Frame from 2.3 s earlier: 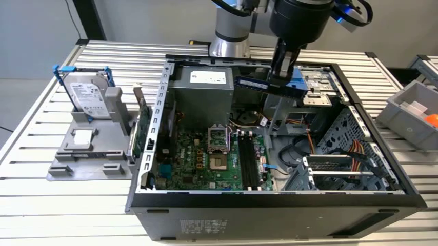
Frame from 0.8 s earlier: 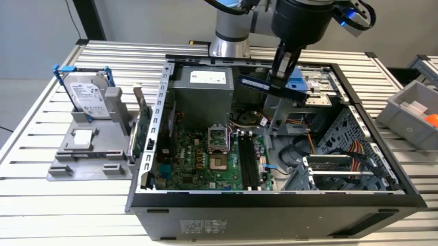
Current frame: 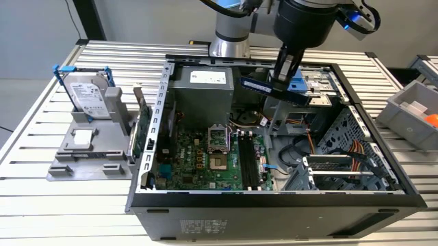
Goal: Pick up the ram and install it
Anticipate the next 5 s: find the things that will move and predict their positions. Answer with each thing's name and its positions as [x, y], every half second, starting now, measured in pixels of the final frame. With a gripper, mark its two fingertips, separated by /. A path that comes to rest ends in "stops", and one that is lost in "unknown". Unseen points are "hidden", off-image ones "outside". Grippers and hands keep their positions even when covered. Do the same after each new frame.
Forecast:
RAM stick: [275, 91] [276, 93] [277, 94] [277, 94] [278, 95] [279, 96] [280, 97] [280, 97] stops

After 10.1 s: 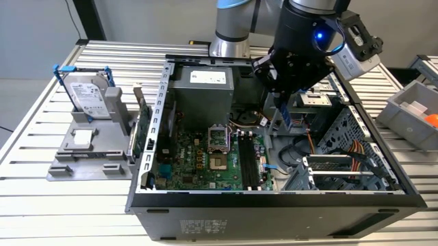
RAM stick: [281, 107] [280, 107] [280, 107] [280, 108] [279, 108] [278, 109] [278, 110] [277, 112] [276, 113] [275, 116] [274, 118]
gripper: [280, 104]/[280, 104] [279, 105]/[279, 105] [278, 105]/[278, 105] [278, 105]/[278, 105] [278, 105]/[278, 105] [278, 105]/[278, 105] [278, 106]/[278, 106] [276, 109]/[276, 109] [275, 112]/[275, 112] [274, 115]/[274, 115] [273, 117]/[273, 117]

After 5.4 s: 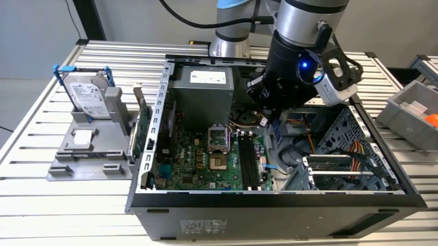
RAM stick: [273, 120] [272, 122] [272, 124] [271, 126] [271, 128] [270, 130] [269, 132] [268, 134] [267, 136] [267, 139] [266, 141]
gripper: [272, 119]/[272, 119] [271, 120]/[271, 120] [271, 121]/[271, 121] [270, 124]/[270, 124] [268, 126]/[268, 126] [268, 129]/[268, 129] [268, 131]/[268, 131] [267, 134]/[267, 134] [266, 136]/[266, 136] [266, 139]/[266, 139] [266, 142]/[266, 142]

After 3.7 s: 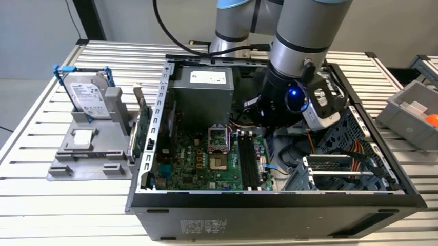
RAM stick: [268, 135] [267, 137] [267, 140] [266, 142] [266, 145] [264, 148] [264, 150] [264, 150] [262, 153] [261, 156] [260, 157]
gripper: [267, 135]/[267, 135] [266, 137]/[266, 137] [266, 140]/[266, 140] [266, 143]/[266, 143] [264, 144]/[264, 144] [263, 147]/[263, 147] [263, 148]/[263, 148] [263, 149]/[263, 149] [262, 152]/[262, 152] [260, 154]/[260, 154] [259, 155]/[259, 155]

